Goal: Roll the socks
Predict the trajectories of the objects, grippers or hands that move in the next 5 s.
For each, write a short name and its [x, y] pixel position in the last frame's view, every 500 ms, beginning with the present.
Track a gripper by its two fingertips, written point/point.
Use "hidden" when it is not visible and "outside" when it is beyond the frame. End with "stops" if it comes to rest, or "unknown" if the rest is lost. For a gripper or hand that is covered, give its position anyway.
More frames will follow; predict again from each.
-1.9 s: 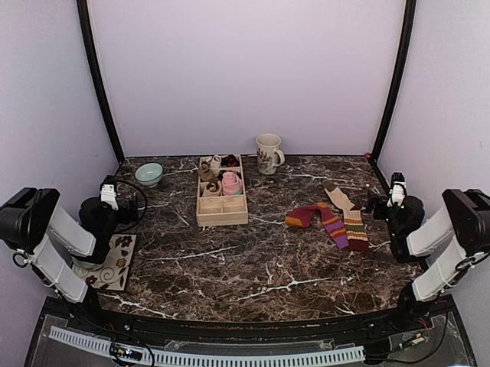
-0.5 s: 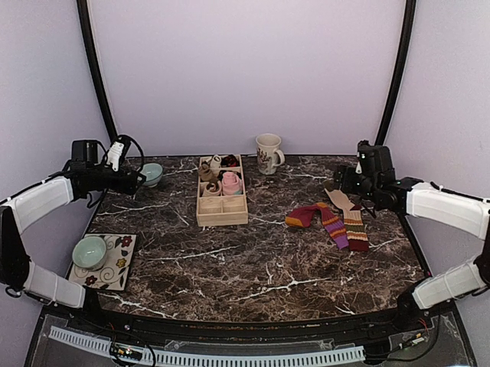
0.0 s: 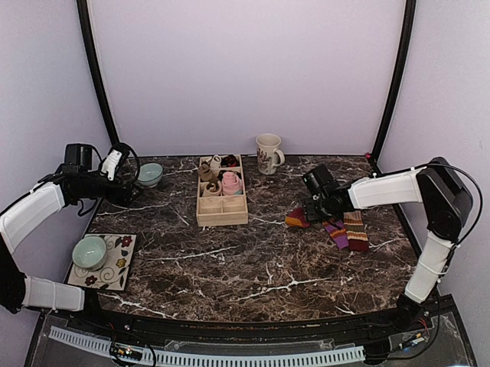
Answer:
red and purple striped sock: [320, 220] [320, 220] [316, 218] [307, 226] [307, 220] [307, 216] [307, 216] [301, 219] [288, 223] [276, 227] [264, 231]
robot's left gripper: [123, 180]/[142, 191] [123, 182]/[142, 193] [125, 182]/[144, 193] [135, 183]/[153, 195] [137, 184]/[155, 196] stops
robot's right gripper: [308, 209]/[328, 206] [310, 212]/[320, 209] [311, 192]/[312, 192] [300, 215]/[312, 216] [292, 217]/[317, 218] [312, 236]/[331, 237] [310, 235]/[324, 236] [307, 227]/[308, 227] [284, 159]/[285, 159] [286, 118]/[286, 118] [263, 256]/[264, 256]

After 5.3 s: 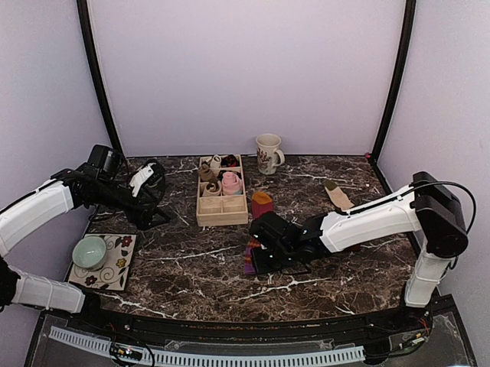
red and purple striped sock: [258, 233] [259, 236] [259, 236] [259, 236] [262, 238] [263, 239] [263, 239] [264, 238] [265, 238] [264, 240] [262, 243]
robot's left gripper: [157, 199]/[169, 219] [191, 228]/[194, 255] [225, 254]/[220, 284] [245, 256]/[240, 282] [246, 266]/[240, 283] [246, 268]/[240, 284] [250, 272]/[245, 284] [250, 274]/[246, 284] [250, 274]/[249, 278] [246, 279]/[246, 280] [245, 282]/[244, 284]
robot's right gripper: [254, 264]/[258, 263] [251, 244]/[272, 244] [265, 237]/[267, 237] [261, 246]/[263, 247] [265, 249]/[271, 250] [262, 264]/[267, 265] [264, 272]/[266, 272] [262, 272]/[265, 273] [266, 272]/[274, 274] [282, 277]/[295, 260] [264, 306]/[272, 287]

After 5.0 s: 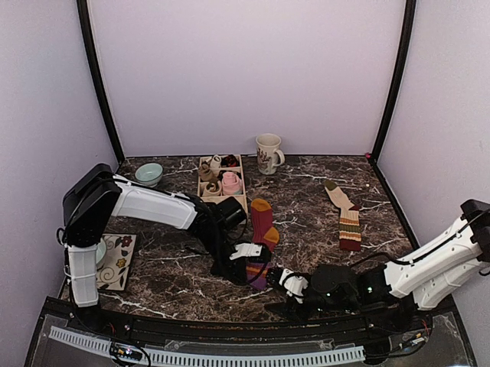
red and purple striped sock: [262, 242] [260, 245] [258, 249] [258, 249] [258, 250] [257, 251] [257, 249] [257, 246] stops
robot's left gripper: [246, 282]/[245, 284] [241, 289]/[240, 290] [239, 289]/[238, 290] [239, 288]/[238, 289] [238, 286]/[235, 291] [213, 269]/[210, 280] [210, 275]/[204, 286] [231, 282]/[224, 292] [237, 289]/[232, 294] [237, 277]/[231, 284] [238, 276]/[232, 284]
robot's right gripper: [265, 306]/[273, 287] [256, 301]/[261, 285] [254, 307]/[256, 293] [248, 300]/[250, 292] [250, 295]/[250, 294] [249, 297]/[250, 296] [250, 291]/[250, 291] stops

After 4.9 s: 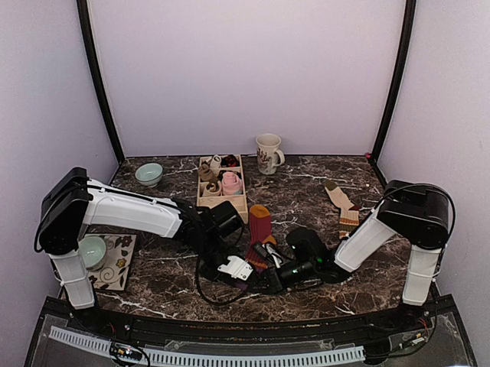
robot's left gripper: [239, 277]/[233, 285] [236, 271]/[230, 279] [238, 278]/[234, 284] [239, 280]/[236, 283] [240, 281]/[239, 284] [243, 282]/[241, 284] stops
robot's right gripper: [252, 290]/[252, 290] [252, 289]/[252, 289] [252, 289]/[252, 289] [252, 289]/[254, 289] [262, 286]/[270, 282] [311, 218]/[336, 218] [302, 256]/[327, 233] [283, 267]/[304, 242] [273, 304]/[279, 278] [255, 298]/[256, 282] [252, 296]/[253, 283]

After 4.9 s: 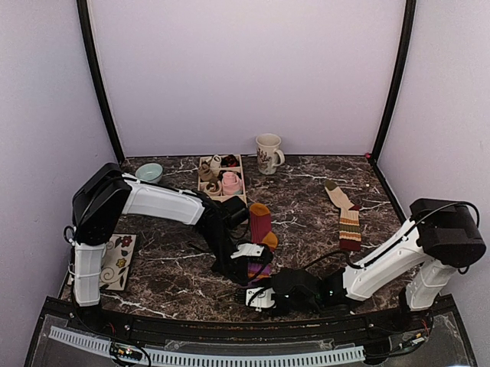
robot's left gripper: [246, 282]/[245, 284] [244, 280]/[242, 284] [234, 261]/[231, 269] [217, 263]/[213, 273] [227, 276]/[221, 287] [241, 280]/[234, 289] [241, 278]/[236, 286] [243, 278]/[238, 285] [242, 278]/[240, 281] [242, 274]/[240, 277] [242, 280]/[241, 282]
robot's right gripper: [252, 296]/[253, 283] [252, 295]/[254, 283] [252, 293]/[254, 287] [250, 292]/[253, 286] [249, 290]/[251, 286] [251, 286]/[251, 285] [251, 286]/[251, 286] [252, 287]/[252, 287] [266, 290]/[273, 282] [301, 233]/[325, 227] [292, 280]/[304, 264]

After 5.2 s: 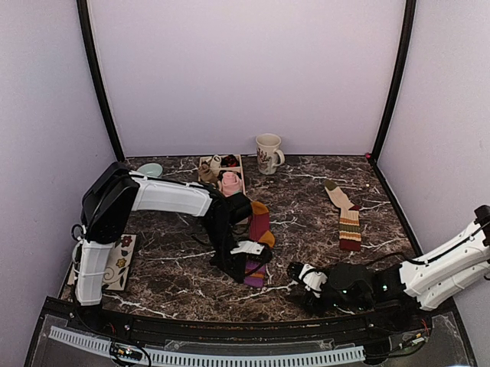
robot's left gripper: [242, 281]/[241, 282] [243, 282]/[242, 284] [241, 284]/[240, 286] [240, 285]/[239, 286] [238, 282]/[234, 286] [211, 268]/[207, 279] [225, 263]/[220, 275] [239, 267]/[232, 279] [243, 270]/[238, 277] [244, 275]/[240, 282] [243, 277]/[243, 279]
robot's right gripper: [285, 296]/[294, 279] [250, 298]/[254, 283] [247, 298]/[250, 284] [247, 294]/[249, 286] [250, 289]/[250, 289] [250, 288]/[250, 288] [249, 281]/[249, 281] [250, 282]/[250, 281] [250, 281]/[250, 281] [251, 282]/[251, 281] [255, 283]/[258, 281]

